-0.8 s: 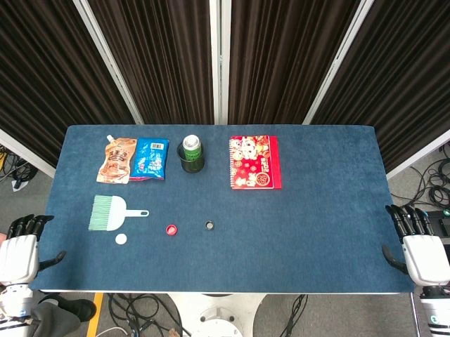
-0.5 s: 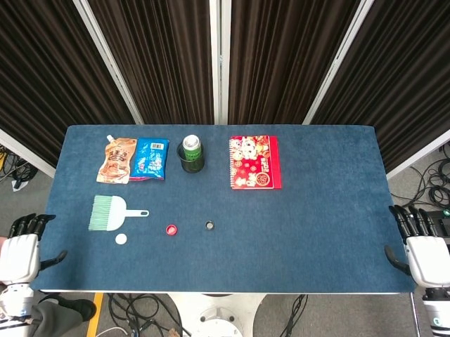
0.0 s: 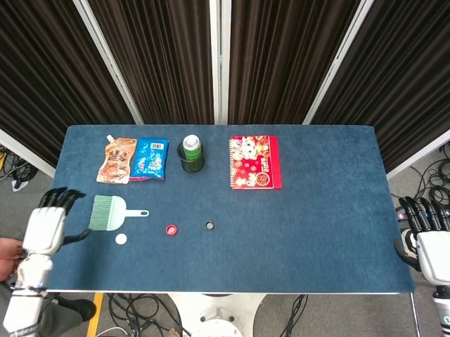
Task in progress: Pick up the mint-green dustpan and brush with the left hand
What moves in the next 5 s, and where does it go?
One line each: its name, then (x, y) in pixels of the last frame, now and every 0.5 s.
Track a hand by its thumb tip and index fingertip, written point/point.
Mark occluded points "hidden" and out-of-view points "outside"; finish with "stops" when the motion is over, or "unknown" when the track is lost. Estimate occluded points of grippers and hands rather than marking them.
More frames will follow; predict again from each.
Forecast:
mint-green hand brush: (115, 213) (115, 213) (115, 213) (115, 213) (115, 213) (114, 213) (118, 212) (122, 215) (127, 231) (145, 230) (175, 222)
left robot hand: (89, 231)/(86, 195) (126, 224)/(128, 196) (147, 220)/(152, 198) (144, 221)/(148, 201) (143, 220)/(146, 203) (139, 222)/(143, 205) (139, 221)/(144, 204) (137, 222)/(143, 205) (135, 232)/(140, 216) (153, 229)/(158, 213) (184, 222)/(188, 206)
right robot hand: (395, 240)/(400, 199) (399, 241)/(404, 200) (400, 242)/(406, 201) (400, 243)/(406, 203) (401, 244)/(408, 204) (400, 244)/(406, 204) (402, 245)/(409, 205) (404, 246)/(410, 205) (403, 245)/(409, 205) (405, 246)/(411, 205) (408, 246)/(414, 206)

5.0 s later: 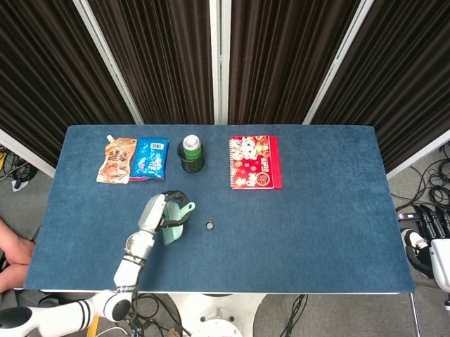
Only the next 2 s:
mint-green hand brush: (175, 222) (200, 220) (209, 216) (180, 214) (157, 211)
left robot hand: (184, 222)/(188, 206) (210, 220)/(214, 204) (218, 216)/(224, 199) (188, 219)/(196, 190) (164, 221)/(174, 183)

